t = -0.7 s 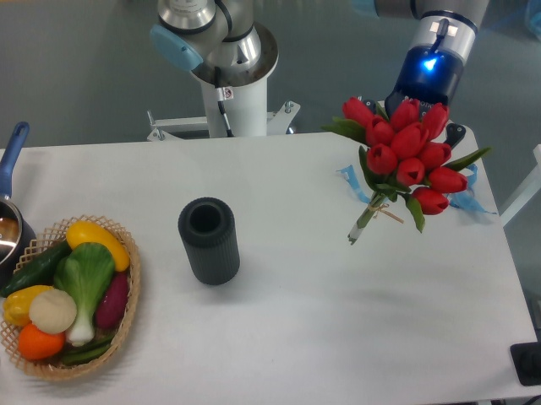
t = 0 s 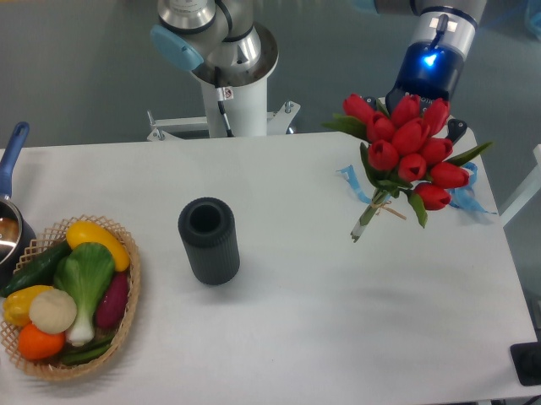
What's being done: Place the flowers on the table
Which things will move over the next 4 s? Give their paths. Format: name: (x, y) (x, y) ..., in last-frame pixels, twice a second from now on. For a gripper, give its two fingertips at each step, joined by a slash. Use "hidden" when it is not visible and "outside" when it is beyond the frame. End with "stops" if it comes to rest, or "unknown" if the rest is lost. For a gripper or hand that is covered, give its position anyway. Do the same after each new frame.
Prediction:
red tulip bouquet: (407, 156) (404, 171) (401, 186) (384, 226) (373, 270) (365, 305) stops
gripper: (406, 186)/(376, 178) (419, 179)/(390, 173) (422, 182)/(395, 178) (406, 213)/(383, 206) (401, 255)/(382, 244) (391, 283)/(374, 270) (399, 295)/(361, 268) (463, 245)/(409, 230) (488, 186)/(432, 169)

